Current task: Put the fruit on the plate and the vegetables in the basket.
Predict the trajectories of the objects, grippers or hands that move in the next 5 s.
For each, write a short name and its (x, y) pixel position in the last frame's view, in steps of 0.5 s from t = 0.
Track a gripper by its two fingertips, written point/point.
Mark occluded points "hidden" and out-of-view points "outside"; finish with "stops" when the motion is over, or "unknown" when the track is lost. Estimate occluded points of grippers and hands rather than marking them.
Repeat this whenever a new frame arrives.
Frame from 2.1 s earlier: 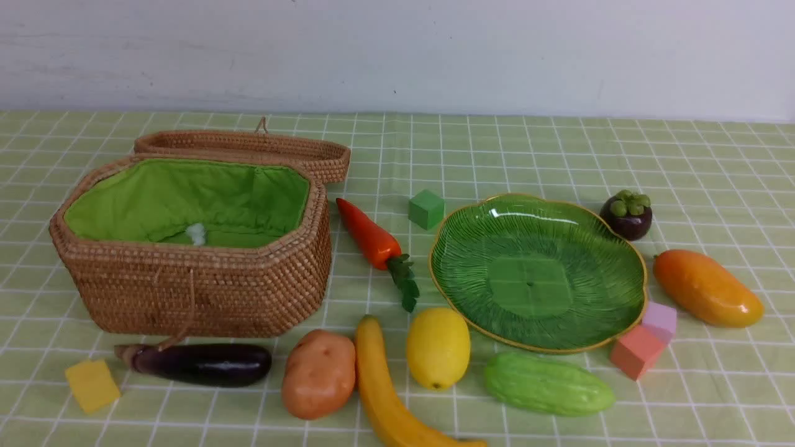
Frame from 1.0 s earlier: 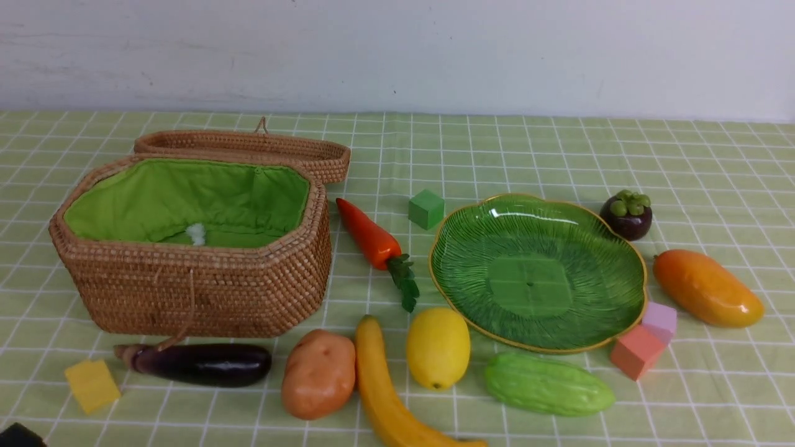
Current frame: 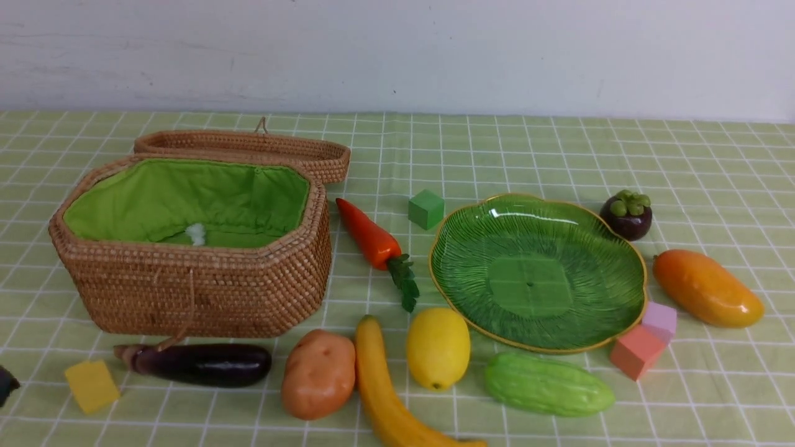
purple eggplant: (199, 364) (199, 364) (199, 364) (199, 364) (199, 364) (198, 366) (193, 376) (185, 397) (186, 412) (181, 420) (159, 273)
yellow cube: (92, 386) (92, 386) (92, 386) hidden (92, 386) (90, 388) (82, 395) (62, 413) stops
robot's left gripper: outside (81, 406)/(81, 406) (156, 440)/(156, 440) (168, 411)/(168, 411) (197, 376)/(202, 392) (206, 347)/(214, 401) (210, 351)/(213, 395) (194, 382)/(195, 416) (203, 387)/(207, 446) (204, 407)/(209, 445) (168, 317)/(180, 363)

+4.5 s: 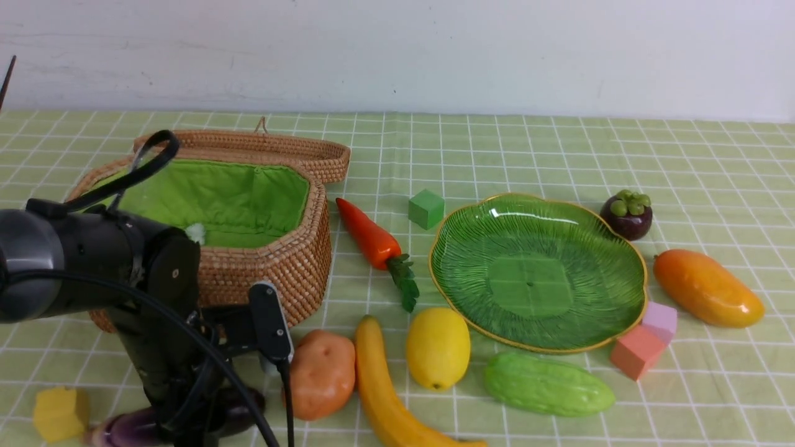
purple eggplant: (181, 420) (159, 273) (150, 161) (192, 194) (221, 245) hidden hidden hidden hidden hidden hidden
robot's left gripper: (204, 407)/(209, 445) (168, 317)/(180, 363) (164, 124)/(189, 162) (170, 112)/(208, 168) (200, 182)/(203, 183) (319, 404)/(322, 406) (283, 358)/(350, 378) (291, 371)/(347, 392) (291, 366)/(344, 387) (292, 367)/(343, 387) (283, 371)/(334, 392)

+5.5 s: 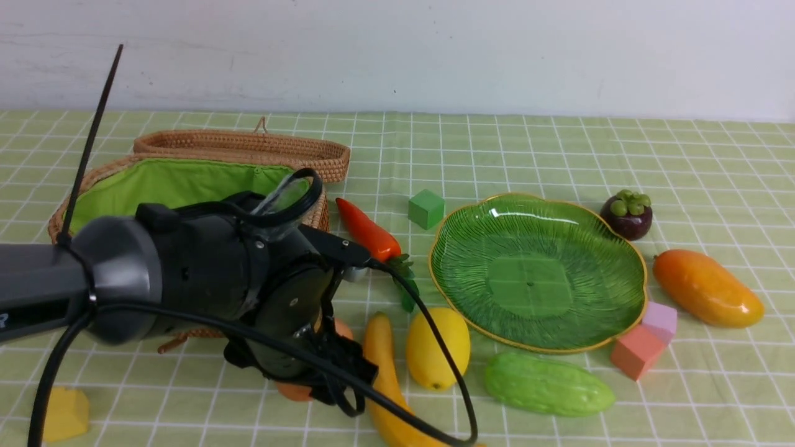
brown potato: (314, 359) (310, 369) (308, 375) (309, 320) (304, 187) (221, 99) (201, 191) (171, 251) hidden hidden hidden
robot's left gripper: (277, 364)/(329, 385) (274, 371)/(324, 395) (267, 379)/(318, 405) (271, 376)/(326, 407) (247, 208)/(306, 244) (175, 123)/(232, 150) (141, 137)/(210, 169) (188, 173)/(236, 188) (378, 391)/(394, 398) (376, 404)/(448, 422) (365, 397)/(422, 414)

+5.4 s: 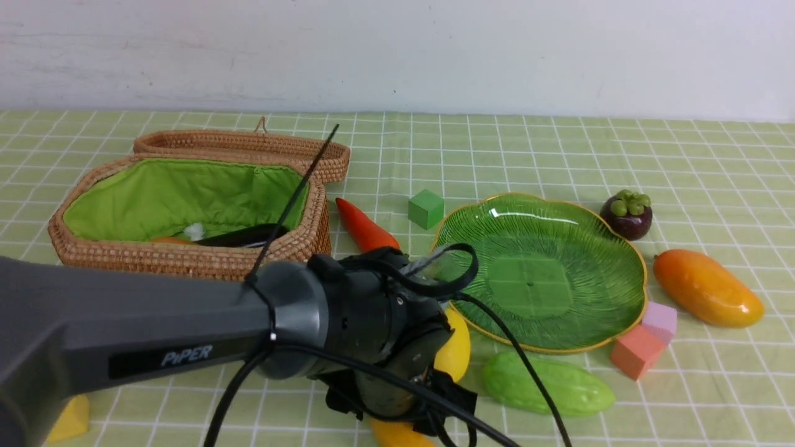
yellow banana: (395, 400) (375, 387) (421, 333) (482, 268) (515, 242) (512, 253) stops
yellow lemon: (437, 348) (474, 370) (484, 373) stops
green bitter gourd: (548, 384) (578, 395) (584, 398) stops
robot's left gripper: (367, 402)/(420, 415) (350, 405)/(383, 413) (421, 279)/(454, 297) (528, 222)/(555, 240) (501, 211)/(539, 235) (504, 184)/(545, 210) (415, 233)/(415, 233) (380, 266)/(393, 268) (377, 244)/(425, 251) (366, 234)/(411, 241) (365, 232)/(409, 241)

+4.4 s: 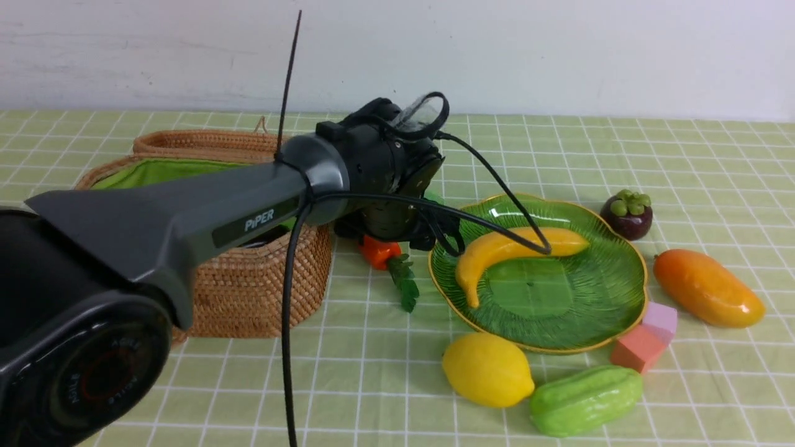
orange carrot with green leaves: (376, 246) (378, 246) (381, 246) (383, 246) (407, 207) (363, 153) (275, 132) (200, 174) (203, 178) (201, 190) (205, 212)
robot's left gripper: (366, 232)/(413, 239) (363, 232)/(408, 242) (367, 249)/(410, 257) (372, 251)/(404, 257) (392, 205)/(427, 211) (409, 137)/(450, 149) (242, 122)/(287, 143) (174, 166)/(198, 198) (188, 166)/(201, 201) (172, 155)/(194, 207) (160, 116)/(179, 149)

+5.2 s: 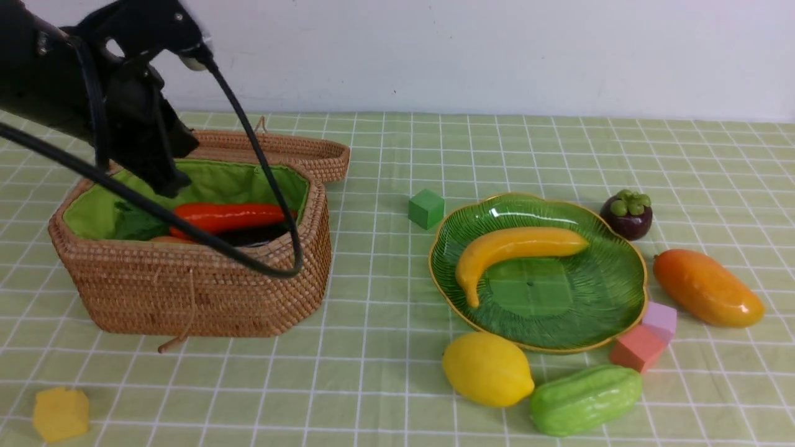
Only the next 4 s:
robot's left gripper: (188, 146)/(190, 148) (227, 138)/(227, 138) (131, 284)/(131, 284) (94, 360)/(94, 360) (124, 415)/(124, 415) (105, 369)/(105, 369) (108, 349)/(108, 349) (109, 355)/(109, 355) (110, 366)/(111, 367)
robot's right gripper: outside outside (663, 300)/(665, 299) (514, 363)/(520, 352) (471, 374)/(500, 318) (468, 366)/(495, 315) (453, 392)/(483, 343) (469, 379)/(500, 330) (464, 392)/(496, 345)

